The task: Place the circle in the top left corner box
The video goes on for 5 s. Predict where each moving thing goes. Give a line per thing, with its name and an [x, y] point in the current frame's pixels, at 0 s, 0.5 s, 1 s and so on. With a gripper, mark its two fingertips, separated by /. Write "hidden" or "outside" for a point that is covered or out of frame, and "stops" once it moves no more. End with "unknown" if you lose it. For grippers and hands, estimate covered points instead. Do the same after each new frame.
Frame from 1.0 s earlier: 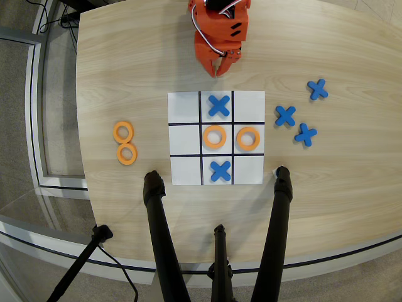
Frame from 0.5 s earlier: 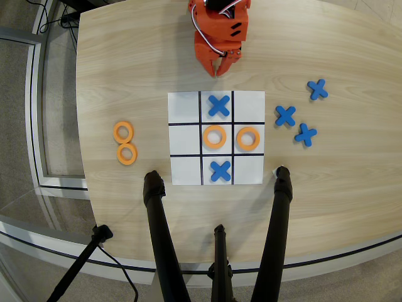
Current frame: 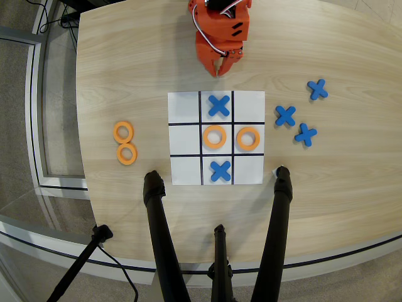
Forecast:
orange ring: [123, 132] [123, 132] [123, 132] [123, 132] [123, 132] [123, 132] [123, 132] [127, 125] [143, 96] [148, 96] [179, 124]
gripper: [214, 73]/[215, 73] [213, 73]/[213, 73] [205, 71]/[213, 72] [175, 103]/[186, 106] [124, 136]/[133, 141] [120, 135]/[127, 140] [124, 132]/[131, 137] [128, 131]/[135, 135] [148, 97]/[155, 101] [154, 94]/[156, 95] [190, 130]/[193, 130]

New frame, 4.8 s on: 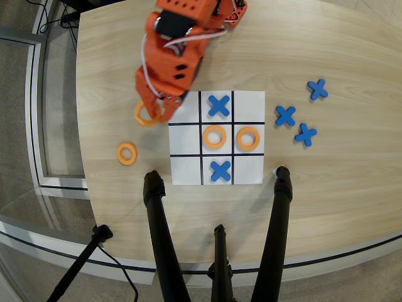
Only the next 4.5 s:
orange ring: [148, 113] [226, 141] [240, 165] [247, 168] [250, 170] stops
gripper: [157, 119]/[159, 120] [242, 142]/[245, 142] [252, 167]/[254, 167] [252, 170]/[254, 170] [255, 174]/[257, 174] [252, 175]/[258, 175] [231, 133]/[238, 134] [208, 84]/[209, 84] [157, 32]/[157, 32] [157, 14]/[157, 14]

